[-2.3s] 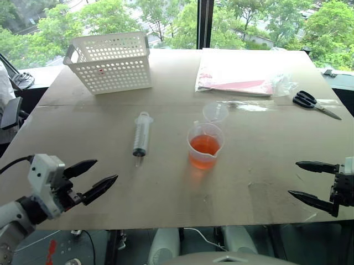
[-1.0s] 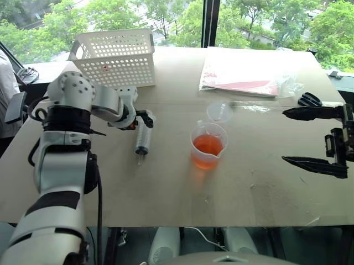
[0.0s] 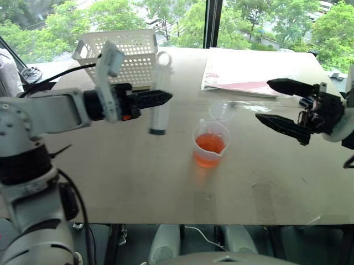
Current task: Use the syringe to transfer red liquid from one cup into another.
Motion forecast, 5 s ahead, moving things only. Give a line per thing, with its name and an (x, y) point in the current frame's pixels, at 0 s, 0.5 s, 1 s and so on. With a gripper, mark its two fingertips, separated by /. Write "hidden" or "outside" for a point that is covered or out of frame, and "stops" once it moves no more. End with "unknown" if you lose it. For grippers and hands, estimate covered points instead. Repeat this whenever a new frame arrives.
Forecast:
clear plastic syringe: (160, 97) (197, 98) (221, 114) (222, 122) (222, 124) (221, 121) (220, 118) (221, 118) (221, 118) (218, 119) (218, 119)
left gripper: (166, 95)/(173, 96) (199, 91)/(209, 99) (220, 105)/(231, 119) (221, 116)/(231, 130) (220, 117)/(231, 131) (220, 114)/(230, 127) (219, 110)/(230, 123) (220, 111)/(231, 123) (221, 111)/(232, 123) (218, 112)/(229, 123) (217, 112)/(228, 124)
right gripper: (267, 82)/(255, 115) (262, 72)/(245, 97) (259, 68)/(239, 89) (263, 87)/(246, 110) (249, 92)/(237, 108) (245, 89)/(231, 103) (246, 86)/(228, 98) (249, 84)/(231, 97) (239, 92)/(233, 95) (232, 89)/(227, 93) (231, 89)/(226, 94)

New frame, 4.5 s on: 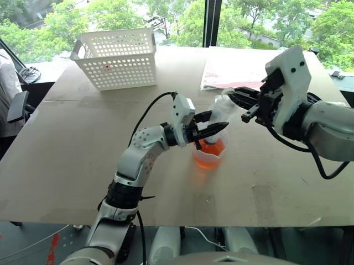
clear plastic syringe: (218, 119) (218, 119) (217, 119) (218, 118) (218, 117) (221, 116) (214, 89) (217, 62) (226, 78) (226, 82) (227, 84)
left gripper: (218, 112)/(229, 123) (217, 112)/(228, 124) (217, 113)/(227, 124) (216, 113)/(227, 125) (217, 113)/(227, 125) (220, 112)/(231, 125) (211, 86)/(225, 98) (214, 59)/(228, 70) (223, 74)/(236, 83) (222, 78)/(235, 88) (224, 80)/(237, 89)
right gripper: (232, 89)/(227, 93) (231, 89)/(226, 94) (231, 88)/(225, 94) (231, 86)/(226, 92) (234, 82)/(228, 89) (238, 76)/(230, 85) (272, 53)/(259, 65) (276, 37)/(258, 52) (263, 34)/(243, 49) (259, 39)/(240, 55) (254, 42)/(235, 57)

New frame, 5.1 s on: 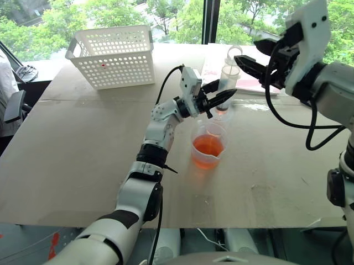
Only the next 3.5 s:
clear plastic syringe: (228, 84) (226, 85) (226, 93) (224, 74) (206, 45) (146, 100) (136, 135) (137, 136)
left gripper: (225, 80)/(237, 89) (223, 81)/(235, 90) (223, 87)/(235, 96) (221, 68)/(235, 76) (205, 37)/(217, 40) (150, 96)/(155, 97) (141, 128)/(145, 128) (122, 124)/(142, 130)
right gripper: (253, 42)/(234, 57) (238, 48)/(233, 52) (236, 61)/(231, 65) (241, 65)/(227, 80) (252, 75)/(232, 106) (252, 128)/(243, 165) (248, 144)/(242, 181) (270, 145)/(262, 176)

